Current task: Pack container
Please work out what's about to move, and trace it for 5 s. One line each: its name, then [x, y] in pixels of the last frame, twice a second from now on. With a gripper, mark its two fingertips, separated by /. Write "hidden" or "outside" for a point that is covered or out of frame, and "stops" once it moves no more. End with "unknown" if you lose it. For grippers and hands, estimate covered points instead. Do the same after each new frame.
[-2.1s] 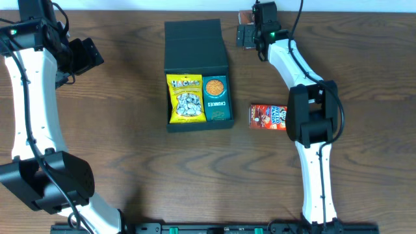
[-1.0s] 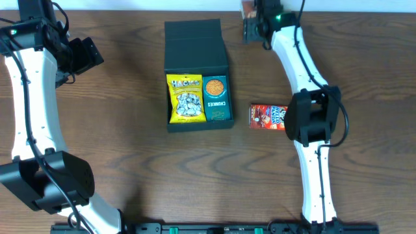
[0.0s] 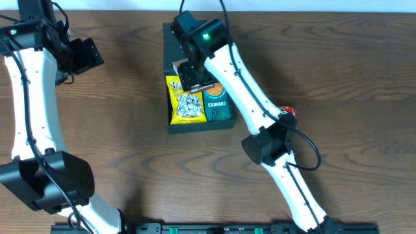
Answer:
brown Pocky box: [194, 75] [200, 84] [203, 90] [202, 90] [202, 90] [202, 90] [202, 90] [202, 91] [202, 92] [202, 92] [198, 94]
robot's right gripper: [187, 89]/[209, 83] [179, 95]/[210, 89] [186, 79]/[216, 71] [205, 83]/[230, 73] [204, 83]/[224, 70] [210, 87]/[228, 76] [206, 90]/[227, 72] [205, 101]/[224, 76] [199, 105]/[215, 81] [198, 105]/[211, 87] [195, 105]/[210, 92]

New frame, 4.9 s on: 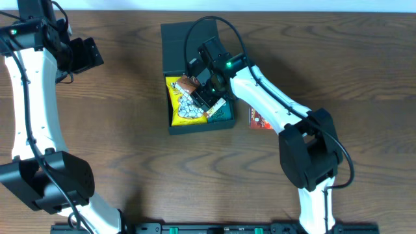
brown Pocky box: [200, 94] [188, 96] [188, 94] [186, 95] stops
robot's left gripper: [67, 74]/[98, 60] [67, 76]/[99, 62] [70, 86]/[101, 71] [70, 89]/[102, 74] [70, 89]/[102, 74] [70, 89]/[102, 74] [70, 89]/[102, 74] [70, 89]/[102, 74] [71, 88]/[102, 73] [73, 88]/[104, 73] [82, 85]/[113, 71]
robot's right gripper: [196, 105]/[210, 91] [181, 105]/[197, 96] [180, 99]/[198, 97] [174, 103]/[196, 102] [167, 104]/[197, 101] [169, 105]/[200, 98] [172, 87]/[202, 76] [185, 75]/[185, 75] [175, 101]/[175, 101] [175, 108]/[175, 108] [170, 98]/[170, 98]

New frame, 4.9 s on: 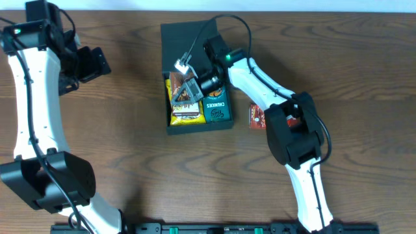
robot's left gripper: [79, 86]/[110, 72] [102, 78]/[133, 66] [114, 72]/[142, 59] [115, 74]/[143, 60] [116, 74]/[143, 60] [115, 73]/[143, 59] stops
robot's right gripper: [171, 102]/[171, 102] [184, 79]/[184, 79] [173, 105]/[173, 105] [173, 108]/[173, 108] [171, 104]/[171, 104] [211, 75]/[211, 75] [265, 82]/[289, 69] [267, 118]/[296, 112] [264, 120]/[289, 103] [269, 118]/[289, 96] [264, 132]/[272, 106]

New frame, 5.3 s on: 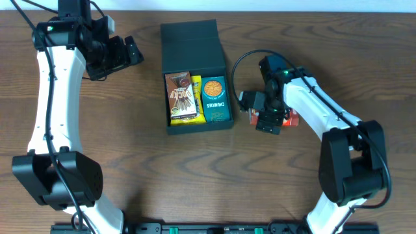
red Hello Panda box: [274, 115] [274, 122] [273, 119] [271, 112] [258, 90] [234, 85] [224, 90] [215, 95] stops
robot's left gripper: [114, 70]/[142, 58] [114, 69]/[142, 58] [114, 69]/[142, 58] [114, 69]/[142, 58] [114, 69]/[142, 58] [114, 69]/[142, 58] [96, 75]/[123, 60] stops
robot's right gripper: [264, 131]/[270, 104] [266, 128]/[271, 103] [266, 130]/[271, 110] [262, 119]/[269, 100] [247, 92]/[258, 73] [224, 87]/[235, 69] [199, 97]/[213, 81] [199, 100]/[217, 89] [198, 96]/[222, 83] [202, 69]/[202, 69] [202, 99]/[202, 99]

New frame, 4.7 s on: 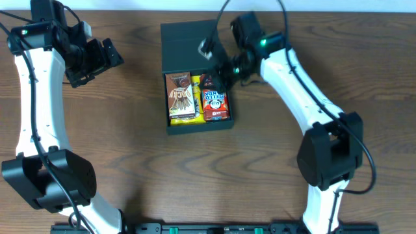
brown Pocky box: [181, 95] [181, 95] [181, 95] [181, 95] [179, 95] [172, 96] stops
red Hello Panda box: [214, 97] [214, 96] [214, 96] [214, 96] [213, 96] [205, 99] [205, 99] [205, 99] [205, 99] [205, 99] [204, 102]
dark green box with hinged lid: [196, 78] [196, 78] [196, 78] [196, 78] [194, 78] [188, 79] [188, 79] [188, 79] [188, 79] [188, 74] [188, 70]
yellow Hacks candy bag: [186, 100] [186, 100] [186, 100] [186, 100] [184, 100] [176, 101] stops
teal Chunkies cookie box: [215, 99] [215, 99] [215, 99] [215, 99] [213, 99] [205, 102] [205, 102] [205, 102] [205, 102] [205, 102] [205, 105]
robot's left gripper: [95, 76]/[122, 61] [95, 76]/[122, 61] [109, 67]/[138, 54] [129, 82]/[149, 64] [144, 71]/[161, 51] [132, 74]/[148, 53] [143, 62]/[143, 62] [146, 60]/[146, 60] [157, 63]/[158, 63] [159, 56]/[159, 56] [162, 54]/[162, 54]
robot's right gripper: [200, 90]/[200, 90] [206, 101]/[206, 101] [207, 65]/[207, 65] [238, 69]/[238, 69] [230, 102]/[230, 102] [228, 93]/[228, 93] [231, 64]/[231, 64] [225, 66]/[225, 66] [221, 62]/[221, 62] [214, 60]/[214, 60] [213, 52]/[213, 52]

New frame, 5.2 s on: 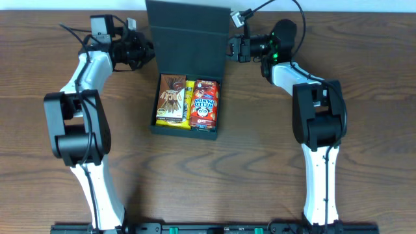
dark green box with hinged lid: [188, 70] [187, 86] [186, 107] [185, 110] [185, 110] [185, 110] [185, 109] [185, 109] [186, 107] stops
robot's left gripper: [161, 48]/[161, 48] [160, 60]/[160, 59] [156, 64]/[157, 64] [164, 61]/[164, 60] [179, 83]/[179, 83] [182, 97]/[182, 97] [187, 115]/[188, 115] [189, 115]/[189, 115] [189, 114]/[190, 114] [189, 114]/[190, 114] [184, 111]/[185, 111]
robot's right gripper: [212, 52]/[212, 52] [207, 55]/[207, 55] [203, 58]/[203, 58] [233, 44]/[233, 44] [249, 45]/[249, 45] [268, 32]/[268, 32] [252, 85]/[252, 85] [219, 133]/[219, 133] [210, 140]/[210, 140] [206, 139]/[206, 139] [215, 133]/[215, 133]

